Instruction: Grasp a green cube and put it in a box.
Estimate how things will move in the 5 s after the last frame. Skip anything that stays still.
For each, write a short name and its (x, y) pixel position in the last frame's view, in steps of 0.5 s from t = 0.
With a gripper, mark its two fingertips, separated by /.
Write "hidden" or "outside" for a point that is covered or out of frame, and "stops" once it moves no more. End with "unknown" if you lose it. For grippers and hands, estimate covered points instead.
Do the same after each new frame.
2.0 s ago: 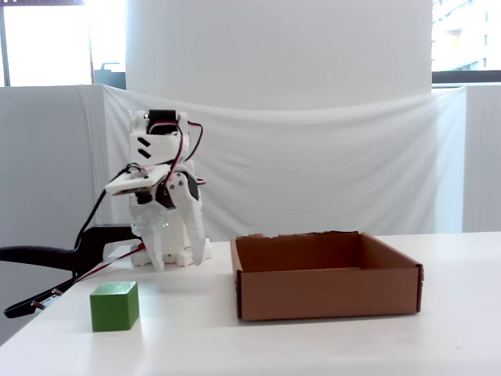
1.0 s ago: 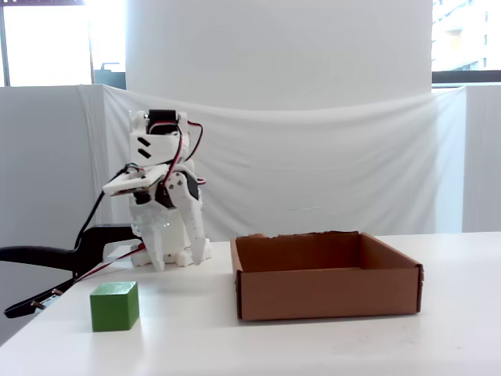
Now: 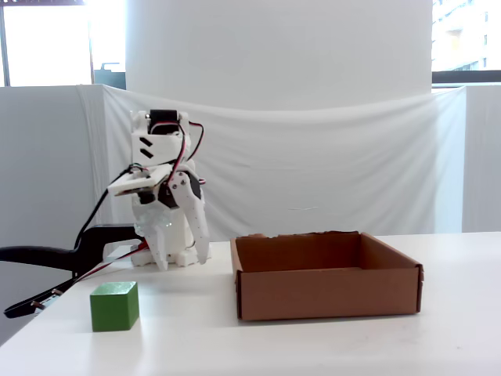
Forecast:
green cube: (114, 306) (114, 306) (114, 306) (114, 306) (114, 306) (114, 306) (114, 306) (114, 308) (176, 267) (237, 227) (276, 229)
gripper: (168, 299)/(182, 298) (164, 299)/(179, 297) (133, 269)/(154, 268) (106, 282)/(133, 282) (97, 312)/(127, 311) (98, 338)/(124, 337) (100, 346)/(119, 345) (103, 348)/(115, 348) (119, 316)/(129, 315) (204, 257)/(215, 256) (284, 260)/(294, 259)

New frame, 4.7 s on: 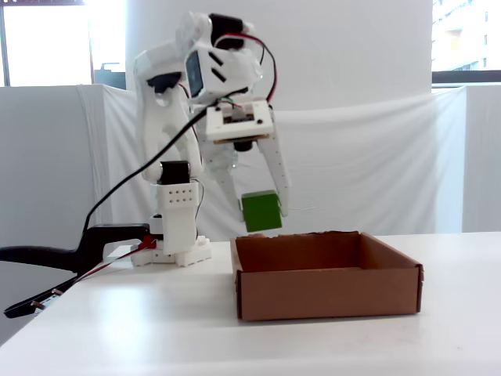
green cube: (261, 211) (285, 241) (309, 272) stops
gripper: (246, 249)/(256, 247) (294, 276)/(303, 274) (290, 294)/(309, 291) (248, 238)/(273, 233) (174, 275)/(181, 274) (161, 300)/(167, 300) (158, 300)/(166, 299) (160, 300)/(174, 299) stops

